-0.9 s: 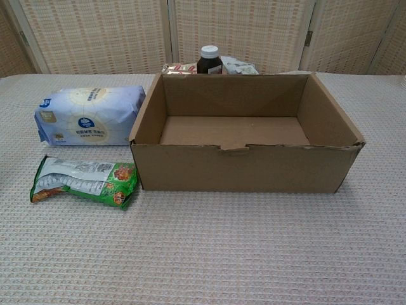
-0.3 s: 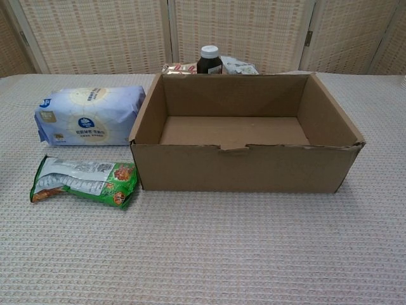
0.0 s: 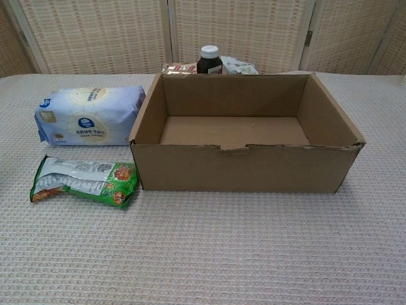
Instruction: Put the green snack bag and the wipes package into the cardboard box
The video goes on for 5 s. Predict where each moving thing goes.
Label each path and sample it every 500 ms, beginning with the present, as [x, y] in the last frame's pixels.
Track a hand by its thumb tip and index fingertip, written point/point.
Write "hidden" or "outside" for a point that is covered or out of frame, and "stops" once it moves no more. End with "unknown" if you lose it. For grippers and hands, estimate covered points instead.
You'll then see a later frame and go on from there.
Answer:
green snack bag: [84, 181] [84, 181] [84, 181] [84, 181] [83, 182] [75, 178] [58, 164] [55, 99] [126, 41] [233, 58] [238, 93]
robot hand: outside [0, 194]/[18, 137] [52, 198]/[83, 144] [63, 200]/[91, 150] [66, 201]/[90, 157] [69, 189]/[73, 165] [52, 174]/[53, 150] [47, 111]/[47, 80] [119, 50]/[119, 19] [225, 66]/[222, 38] [232, 80]/[235, 51]

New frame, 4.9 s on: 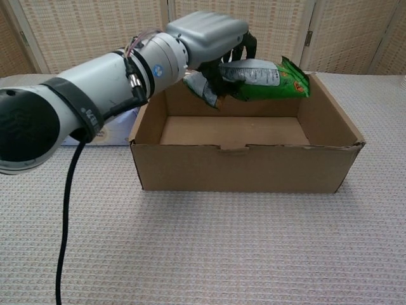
green snack bag: [249, 81] [193, 141] stops
light blue wipes package: [90, 116] [90, 116] [90, 116] [90, 116] [90, 116] [89, 118] [86, 90] [92, 47] [165, 34] [247, 54] [233, 83]
robot hand: [240, 85]/[236, 64] [203, 62]/[232, 0] [100, 85]/[128, 30] [91, 109]/[115, 63] [81, 124]/[102, 84] [80, 126]/[92, 92] [77, 95]/[86, 62] [81, 50]/[95, 13] [152, 35]/[163, 1] [230, 62]/[237, 17] [217, 79]/[233, 34]

